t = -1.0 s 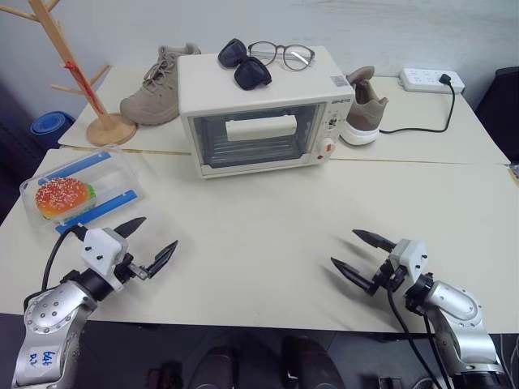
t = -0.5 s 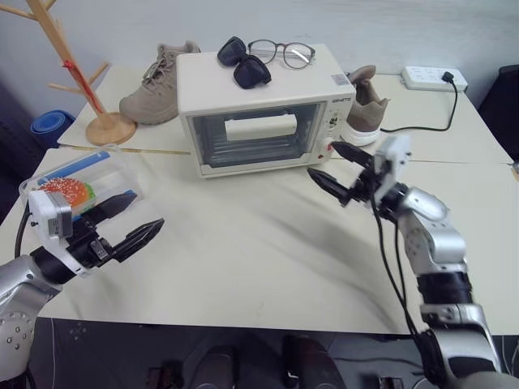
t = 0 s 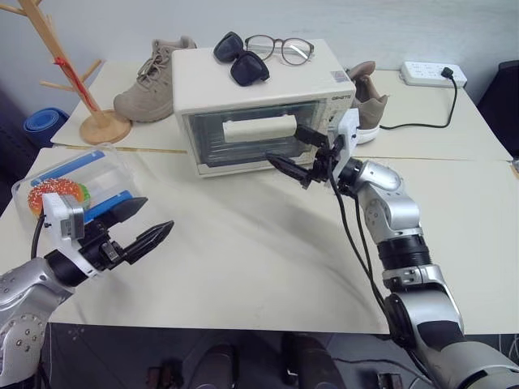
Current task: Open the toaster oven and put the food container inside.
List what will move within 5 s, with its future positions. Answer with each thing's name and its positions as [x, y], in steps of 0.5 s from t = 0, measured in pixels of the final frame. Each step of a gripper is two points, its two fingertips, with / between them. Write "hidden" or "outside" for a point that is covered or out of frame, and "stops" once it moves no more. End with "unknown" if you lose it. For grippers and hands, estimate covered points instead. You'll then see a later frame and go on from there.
clear food container with blue clips: [75, 191] [76, 191] [78, 191] [79, 190] [88, 187] [81, 189] [68, 196] [95, 191] [167, 177] [231, 173] [254, 184]
glass toaster oven door: [255, 137] [258, 159] [261, 180] [264, 198] [270, 199] [266, 199] [258, 199] [258, 199] [261, 198] [263, 198] [266, 198]
toy hamburger: [58, 199] [60, 199] [62, 199] [63, 199] [71, 195] [65, 197] [52, 204] [78, 199] [146, 184] [208, 178] [233, 182]
left gripper: [148, 199]/[174, 221] [171, 200]/[188, 215] [195, 201]/[203, 209] [204, 200]/[207, 203] outside outside outside [48, 203]/[49, 208] [121, 184]/[122, 194] [184, 171]/[185, 182] [201, 155]/[203, 162]
right gripper: [290, 126]/[265, 155] [318, 156]/[294, 184] [346, 186]/[323, 214] [367, 207]/[344, 236] [324, 183]/[308, 221] [309, 179]/[295, 223] [313, 172]/[297, 213] [326, 174]/[309, 212] [343, 194]/[326, 228] [355, 204]/[337, 235] [357, 193]/[333, 224]

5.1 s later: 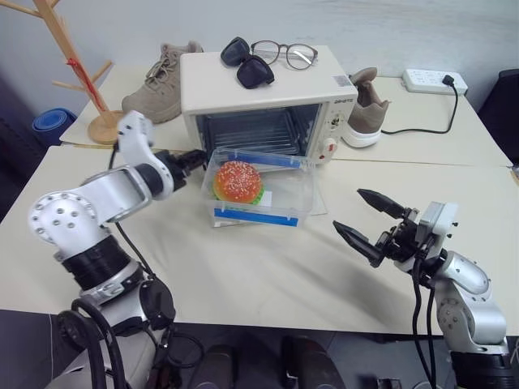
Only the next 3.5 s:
clear food container with blue clips: [259, 186] [254, 185] [251, 164] [244, 137] [245, 136] [238, 137] [236, 136] [234, 134]
glass toaster oven door: [267, 199] [262, 198] [262, 197] [258, 196] [258, 197] [251, 193] [244, 167] [235, 136]
toy hamburger: [238, 183] [232, 183] [230, 164] [224, 136] [223, 135] [216, 135] [213, 133] [211, 130]
left gripper: [204, 152]/[207, 158] [184, 187]/[187, 190] [223, 200]/[225, 203] [197, 183]/[202, 191] [147, 220]/[163, 240] [149, 220]/[166, 255] [143, 222]/[163, 257] [126, 233]/[150, 266]
right gripper: [357, 190]/[332, 221] [320, 225]/[315, 238] [278, 195]/[278, 198] [278, 172]/[277, 175] [317, 199]/[317, 201] [309, 204]/[309, 207] [313, 203]/[311, 214] [337, 208]/[332, 230]

